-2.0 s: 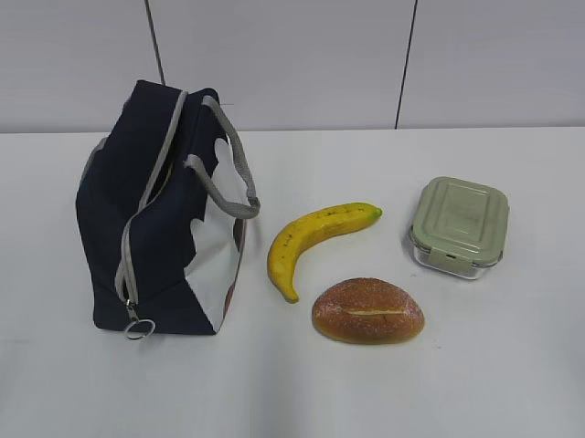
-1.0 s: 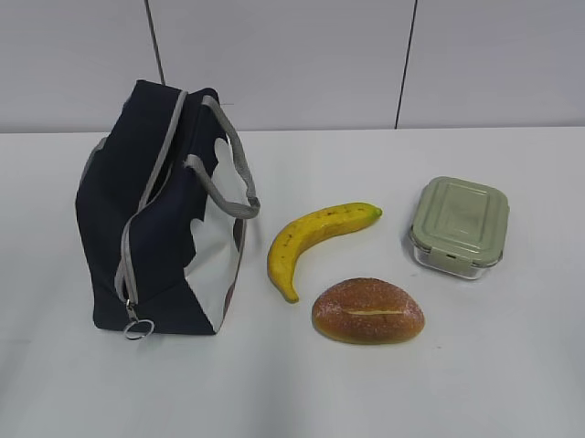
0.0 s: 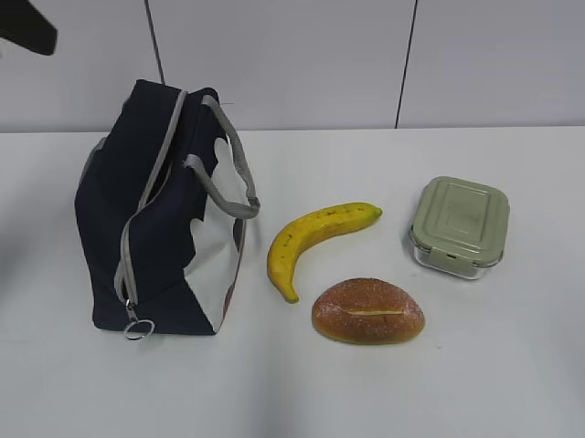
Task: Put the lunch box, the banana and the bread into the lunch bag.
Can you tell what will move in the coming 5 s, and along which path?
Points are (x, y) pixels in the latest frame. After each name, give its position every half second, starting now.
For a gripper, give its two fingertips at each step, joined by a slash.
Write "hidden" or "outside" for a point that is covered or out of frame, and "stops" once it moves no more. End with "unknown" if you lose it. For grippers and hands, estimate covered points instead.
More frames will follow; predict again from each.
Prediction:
robot's left gripper: (3, 65)/(47, 45) (94, 105)/(132, 94) (116, 132)/(143, 124) (130, 139)/(151, 131) (141, 141)/(141, 141) (155, 134)/(155, 134) stops
robot's right gripper: outside outside outside outside outside outside outside outside outside (517, 193)/(564, 207) (490, 207)/(526, 225)

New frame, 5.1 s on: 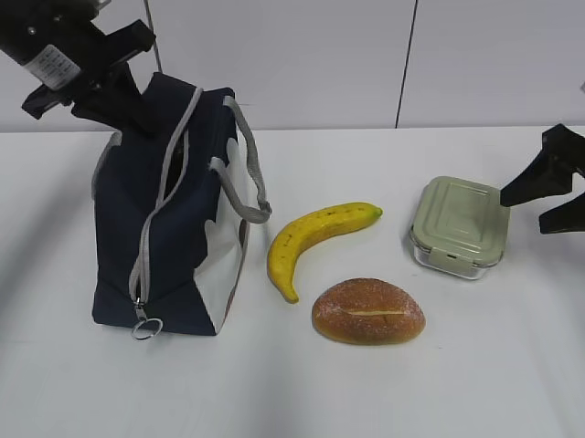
navy and white lunch bag: (175, 210) (175, 210) (175, 210) (175, 210) (175, 210) (175, 210) (175, 210) (179, 207) (181, 206) (184, 206) (187, 206)
lunch box with green lid: (459, 227) (459, 227) (459, 227) (459, 227) (458, 226) (455, 225) (453, 223) (440, 178) (380, 84) (331, 89) (291, 129)
robot's left gripper: (157, 133)/(157, 133) (158, 133)/(158, 133) (158, 133)/(158, 133) (158, 133)/(158, 133) (158, 133)/(158, 133) (158, 133)/(158, 133) (158, 133)/(158, 133) (167, 127)/(167, 127) stops
robot's right gripper: (499, 206)/(533, 226) (498, 212)/(526, 242) (485, 219)/(508, 245) (478, 224)/(497, 249) (475, 225)/(487, 245) (472, 224)/(482, 243) (472, 220)/(482, 239) (473, 179)/(483, 198) (401, 79)/(416, 103) (302, 40)/(322, 69) (257, 101)/(281, 125)

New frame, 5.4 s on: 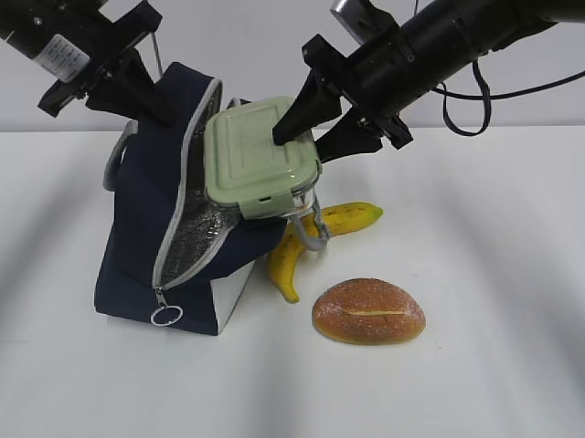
navy and white lunch bag: (190, 206) (190, 206) (190, 206) (190, 206) (192, 206) (190, 205) (171, 209) stops
lunch box with green lid: (262, 159) (243, 174) (224, 194) (205, 215) (202, 223) (200, 223) (178, 224) stops
robot's left gripper: (173, 122)/(173, 122) (176, 120)/(176, 120) (177, 119)/(177, 119) (176, 121)/(176, 121) (174, 124)/(174, 124) (174, 125)/(174, 125) (145, 134)/(145, 134) stops
robot's right gripper: (276, 143)/(301, 160) (239, 149)/(269, 162) (194, 183)/(226, 195) (179, 200)/(210, 211) (172, 190)/(217, 209) (266, 110)/(311, 124) (344, 114)/(393, 113) (329, 171)/(378, 179) (305, 188)/(349, 207) (295, 204)/(335, 225) (284, 221)/(323, 243)

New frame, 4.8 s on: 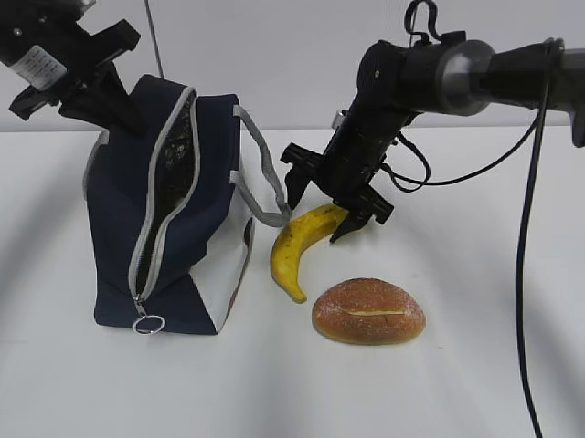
navy and white lunch bag: (169, 210) (169, 210) (170, 209) (172, 208) (176, 207) (179, 205) stops
lunch box with green lid: (175, 224) (175, 224) (176, 224) (177, 224) (180, 223) (183, 223) stops
yellow banana: (305, 242) (306, 244) (329, 185) (354, 106) (325, 57) (288, 45) (251, 123) (214, 201) (199, 211) (189, 204) (181, 199)
robot's left gripper: (145, 132)/(145, 132) (145, 132)/(145, 132) (145, 132)/(145, 132) (149, 130)/(149, 130) (155, 125)/(155, 125) stops
robot's right gripper: (289, 213)/(328, 235) (291, 227)/(314, 239) (281, 193)/(303, 204) (336, 89)/(360, 99) outside/(304, 6) (252, 3)/(282, 17) (185, 112)/(219, 123) (163, 177)/(193, 189) (164, 160)/(203, 174) (177, 143)/(225, 156) (264, 132)/(310, 126)

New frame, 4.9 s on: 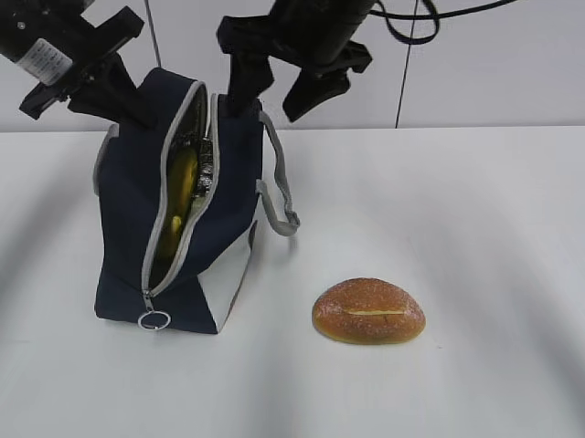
brown bread roll: (368, 311) (368, 311) (368, 311) (368, 311) (368, 311) (366, 312) (380, 300) (312, 220) (244, 139) (219, 135) (210, 153)
robot's right gripper: (233, 113)/(280, 114) (340, 233)/(379, 210) (397, 327)/(422, 286) (388, 305)/(395, 247) (375, 338)/(377, 283) (367, 342)/(369, 300) (377, 325)/(379, 295) (384, 218)/(398, 193) (238, 123)/(268, 120) (193, 161)/(223, 168) (185, 154)/(226, 165)

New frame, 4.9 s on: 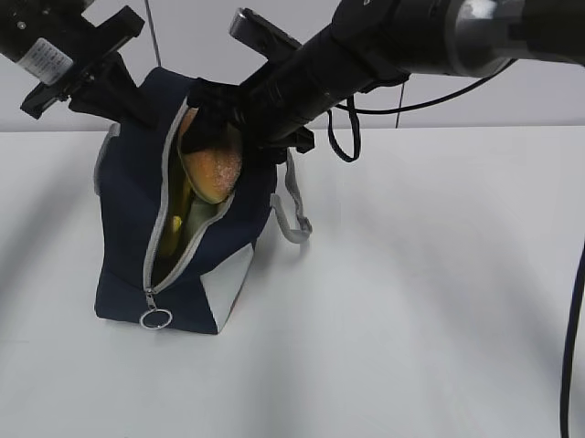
navy and white lunch bag: (186, 205) (186, 205) (186, 205) (186, 204) (186, 203) (186, 203) (186, 202) (200, 191) (258, 148) (267, 160) (264, 170)
lunch box with green lid: (193, 226) (193, 226) (193, 226) hidden hidden hidden hidden hidden (261, 179) hidden hidden
yellow banana: (178, 208) (178, 212) (178, 215) (178, 215) (178, 215) (179, 215) (180, 215) (196, 206) (262, 170) (269, 163) (263, 168)
brown bread roll: (210, 152) (206, 159) (199, 183) (200, 183) (200, 183) (202, 184) (205, 184) (218, 173) (268, 129) (273, 136) (268, 142)
robot's left gripper: (156, 124)/(156, 124) (156, 123)/(156, 123) (158, 123)/(158, 123) (158, 122)/(158, 122) (158, 122)/(158, 122) (158, 122)/(158, 122) (158, 122)/(158, 122) (168, 113)/(168, 113) (214, 85)/(214, 85) (236, 93)/(236, 93) (231, 107)/(231, 107)
robot's right gripper: (187, 152)/(225, 162) (176, 150)/(219, 160) (164, 160)/(211, 166) (211, 120)/(249, 115) (250, 126)/(281, 122) (258, 170)/(290, 167) (250, 173)/(264, 173) (261, 153)/(262, 153) (308, 92)/(309, 92) (314, 94)/(314, 94) (306, 108)/(307, 108)

